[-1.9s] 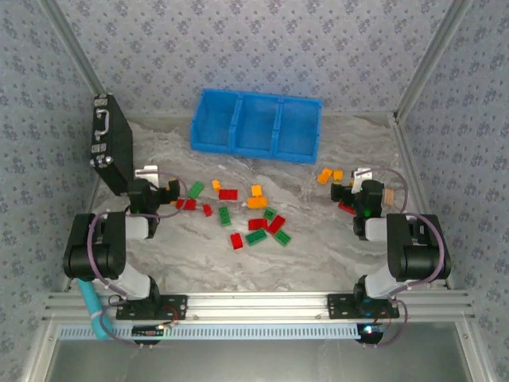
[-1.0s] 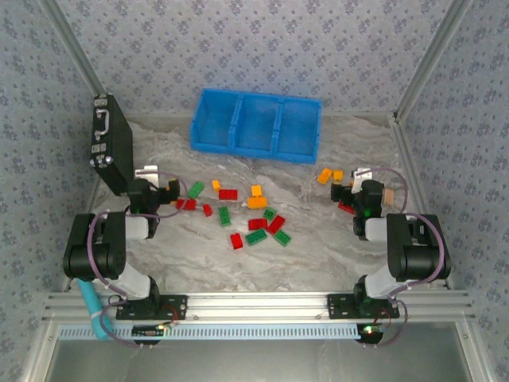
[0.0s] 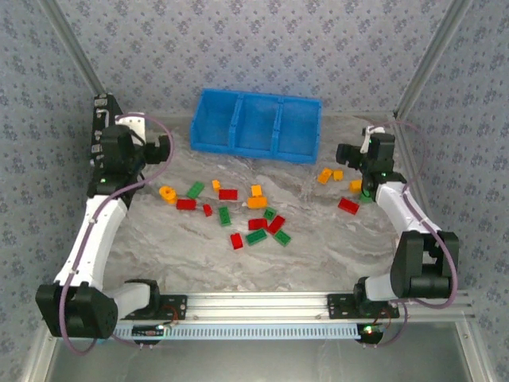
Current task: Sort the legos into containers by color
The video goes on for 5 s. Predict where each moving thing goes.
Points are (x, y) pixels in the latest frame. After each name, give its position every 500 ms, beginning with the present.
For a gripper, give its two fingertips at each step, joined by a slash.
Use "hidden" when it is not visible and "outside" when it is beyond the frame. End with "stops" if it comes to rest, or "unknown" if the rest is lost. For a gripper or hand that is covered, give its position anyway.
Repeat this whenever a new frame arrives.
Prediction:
orange rectangular brick: (324, 176) (324, 176) (324, 176) (324, 176) (325, 174) (316, 165) (305, 154) (293, 144) stops
robot's left gripper: (133, 137)/(166, 137) (140, 151)/(172, 154) (138, 155)/(171, 160) (139, 155)/(171, 160) (141, 156)/(173, 161) (142, 159)/(173, 164) (136, 156)/(169, 162) (137, 160)/(170, 165) (143, 158)/(174, 163) (141, 157)/(173, 161) (152, 142)/(183, 147)
robot's right gripper: (343, 148)/(370, 152) (321, 167)/(339, 176) (314, 171)/(332, 178) (319, 177)/(330, 181) (321, 178)/(328, 180) (300, 130)/(308, 130) (292, 135)/(300, 134) (291, 129)/(311, 125) (334, 163)/(353, 164) (330, 176)/(350, 177) (335, 174)/(345, 175)

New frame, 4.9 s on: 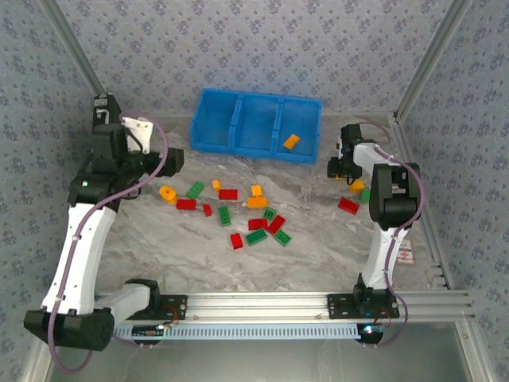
small orange square brick: (339, 174) hidden hidden hidden hidden hidden (297, 132) stops
orange rounded brick: (168, 194) (168, 194) (168, 194) (168, 194) (168, 194) (168, 194) (168, 194) (167, 197) (173, 189) (192, 164) (211, 138)
robot's left gripper: (148, 148)/(179, 152) (165, 132)/(196, 141) (162, 137)/(193, 146) (148, 151)/(181, 154) (133, 181)/(165, 174) (134, 195)/(159, 183) (151, 199)/(169, 183) (158, 203)/(173, 187) (163, 198)/(171, 191) (169, 182)/(179, 178) (204, 130)/(215, 127)
robot's right gripper: (334, 174)/(347, 175) (337, 172)/(344, 173) (315, 115)/(322, 114) (291, 128)/(298, 126) (289, 130)/(302, 127) (290, 125)/(306, 121) (301, 140)/(319, 136) (305, 144)/(323, 140) (305, 146)/(323, 141) (308, 143)/(326, 139) (315, 154)/(335, 153)

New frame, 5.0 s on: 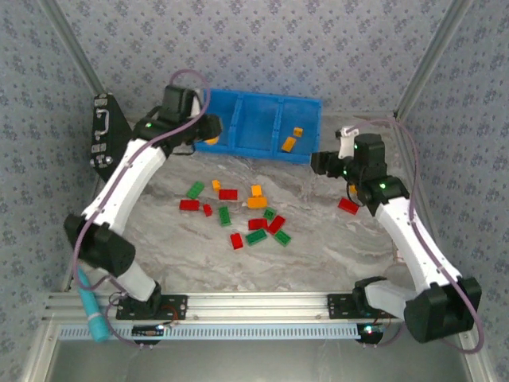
orange rectangular brick: (289, 144) (289, 144) (289, 144) (289, 137) (290, 123) stops
orange rounded brick: (211, 138) (241, 141) (270, 145) (297, 148) (303, 149) stops
chunky orange brick: (356, 186) (356, 186) (356, 186) (356, 186) (356, 186) (356, 186) (355, 188) (355, 168) hidden hidden hidden
robot's left gripper: (205, 129)/(216, 127) (277, 106)/(288, 105) (287, 124)/(296, 121) (283, 123)/(300, 117) (251, 95)/(272, 97) (190, 133)/(216, 142) (167, 143)/(194, 152) (163, 145)/(191, 155) (151, 158)/(181, 166) (163, 180)/(185, 183) (173, 184)/(194, 182)
robot's right gripper: (315, 155)/(336, 153) (344, 189)/(364, 198) (352, 191)/(370, 202) (356, 188)/(374, 200) (356, 172)/(375, 181) (348, 180)/(368, 186) (347, 186)/(364, 189) (351, 182)/(362, 183) (318, 117)/(330, 116) (293, 128)/(303, 126) (290, 136)/(303, 132)

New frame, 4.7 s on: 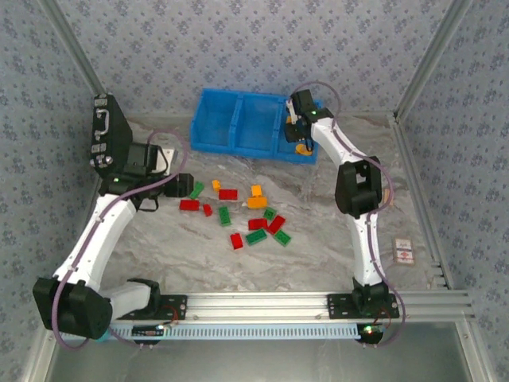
small narrow orange brick: (216, 185) (216, 185) (216, 185) (216, 185) (217, 185) hidden hidden hidden hidden (286, 147) (286, 147)
robot's left gripper: (166, 183)/(189, 183) (177, 186)/(196, 182) (204, 189)/(220, 184) (212, 188)/(225, 184) (219, 184)/(224, 183) (252, 142)/(258, 142) (298, 124)/(303, 123) (292, 134)/(302, 132) (285, 116)/(298, 115) (181, 113)/(203, 112) (134, 153)/(167, 152)
robot's right gripper: (292, 135)/(302, 133) (288, 135)/(304, 131) (288, 123)/(306, 118) (311, 159)/(331, 154) (306, 182)/(325, 179) (307, 201)/(326, 200) (302, 201)/(321, 201) (304, 204)/(322, 204) (288, 207)/(306, 204) (255, 192)/(272, 190) (250, 187)/(267, 185)

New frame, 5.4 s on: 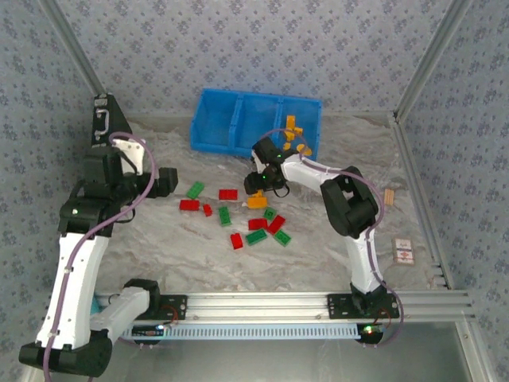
orange square brick: (256, 191) (282, 186) (298, 183) hidden (297, 139) hidden (303, 138) stops
long orange brick: (257, 202) (257, 202) (257, 202) (257, 202) (257, 202) (257, 202) (257, 202) (257, 202) (257, 203) (257, 201) (287, 146)
robot's left gripper: (139, 169)/(172, 172) (140, 170)/(172, 173) (144, 175)/(175, 177) (164, 188)/(190, 188) (191, 201)/(214, 198) (233, 193)/(255, 195) (244, 196)/(267, 199) (247, 203)/(270, 205) (248, 203)/(266, 204) (248, 202)/(265, 203) (278, 140)/(294, 140)
robot's right gripper: (251, 190)/(267, 186) (262, 188)/(270, 186) (298, 157)/(306, 157) (295, 135)/(303, 133) (291, 136)/(303, 134) (284, 136)/(298, 134) (296, 151)/(312, 148) (292, 163)/(307, 160) (291, 163)/(307, 160) (302, 159)/(318, 160) (320, 190)/(336, 195)

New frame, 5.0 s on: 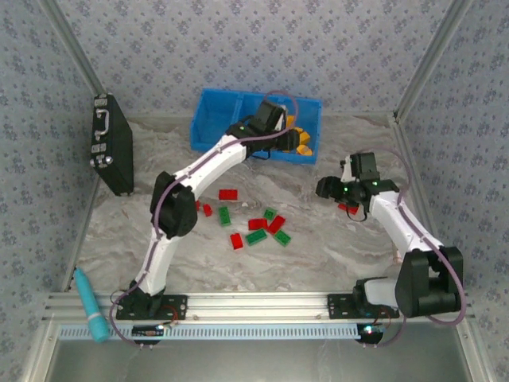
long red brick: (348, 205) hidden (348, 205) (348, 205) (348, 206) (347, 205) (327, 203) (253, 190) (243, 185) stops
robot's left gripper: (278, 141)/(294, 141) (289, 138)/(303, 136) (287, 134)/(306, 132) (286, 112)/(306, 112) (237, 108)/(261, 116) (183, 144)/(209, 148) (158, 163)/(186, 165) (153, 164)/(182, 166) (152, 165)/(182, 167) (147, 173)/(178, 175) (146, 175)/(177, 176)
robot's right gripper: (319, 189)/(336, 195) (333, 199)/(349, 210) (339, 206)/(356, 219) (341, 205)/(360, 218) (340, 200)/(360, 210) (341, 199)/(356, 206) (338, 199)/(352, 203) (320, 161)/(338, 164) (262, 169)/(282, 171) (245, 178)/(264, 183) (240, 179)/(257, 183)

